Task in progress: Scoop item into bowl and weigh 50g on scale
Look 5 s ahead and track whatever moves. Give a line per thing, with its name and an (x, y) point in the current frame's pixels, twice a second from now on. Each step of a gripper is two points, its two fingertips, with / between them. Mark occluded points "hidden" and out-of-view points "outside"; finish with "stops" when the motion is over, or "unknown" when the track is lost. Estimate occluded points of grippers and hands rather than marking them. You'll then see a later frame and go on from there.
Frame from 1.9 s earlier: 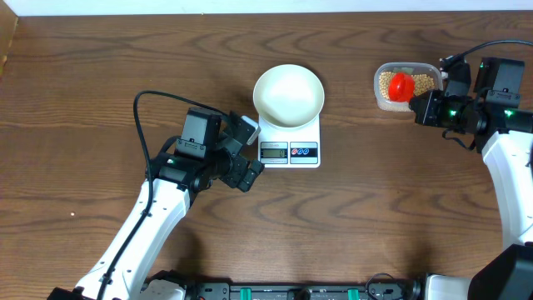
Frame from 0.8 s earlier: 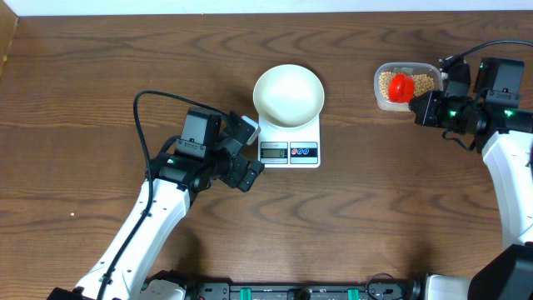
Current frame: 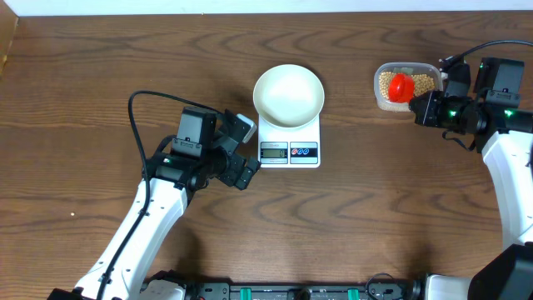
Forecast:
red measuring scoop: (404, 89) (407, 90) (447, 82) (446, 78) (419, 84) (410, 87) (413, 87) (422, 85) (433, 73) (401, 64) (347, 67)
robot's right gripper: (411, 102)/(411, 102) (414, 103)/(414, 103) (447, 93)/(447, 93) (443, 88)/(443, 88) (416, 95)/(416, 95) (408, 99)/(408, 99) (424, 99)/(424, 99) (433, 97)/(433, 97) (452, 90)/(452, 90) (421, 81)/(421, 81) (361, 79)/(361, 79)

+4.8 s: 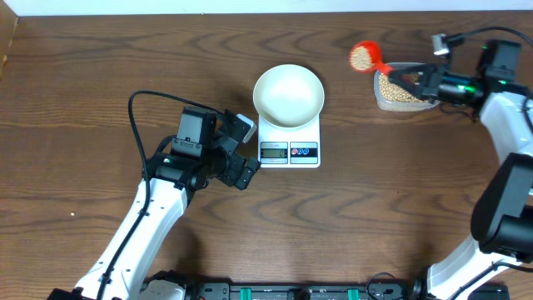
red measuring scoop: (368, 59) (315, 79) (296, 90) (295, 92) (293, 93) (321, 93) (368, 91) (415, 90) (415, 89) (406, 90) (411, 86)
robot's right gripper: (387, 75)/(387, 75) (326, 88)/(326, 88) (305, 109)/(305, 109) (303, 105)/(303, 105) (299, 101)/(299, 101) (300, 98)/(300, 98) (389, 81)/(389, 81) (426, 99)/(426, 99) (416, 103)/(416, 103) (400, 103)/(400, 103) (427, 100)/(427, 100)

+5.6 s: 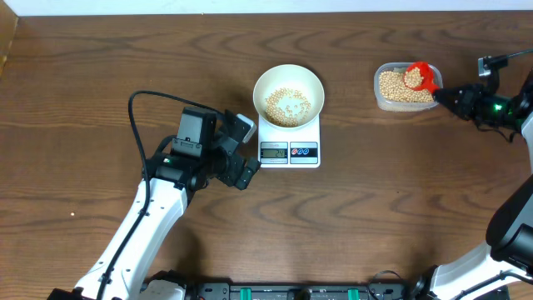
red measuring scoop: (421, 79) (406, 68) (353, 71) (308, 75) (297, 82) (291, 87) (291, 87) (290, 87) (295, 83) (299, 80) (302, 78)
robot's right gripper: (435, 93)/(435, 93) (422, 86)/(422, 86) (369, 77)/(369, 77) (325, 88)/(325, 88) (307, 96)/(307, 96) (303, 100)/(303, 100) (308, 101)/(308, 101) (304, 101)/(304, 101) (315, 94)/(315, 94) stops

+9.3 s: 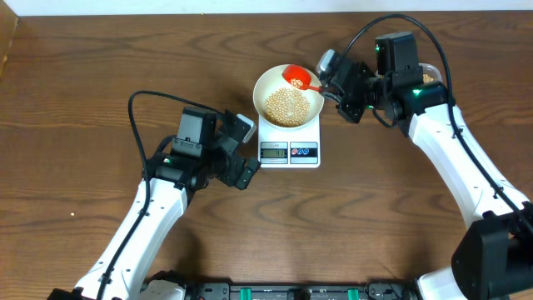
red measuring scoop: (300, 79) (301, 66) (301, 53) (356, 54) (399, 61) (413, 78) (408, 89) (409, 85) (412, 80) (381, 71) (318, 77)
robot's right gripper: (322, 91)/(322, 91) (321, 91)/(321, 91) (327, 66)/(327, 66) (386, 64)/(386, 64) (409, 80)/(409, 80) (422, 91)/(422, 91) (410, 100)/(410, 100) (418, 97)/(418, 97) (425, 92)/(425, 92) (396, 84)/(396, 84) (335, 91)/(335, 91)

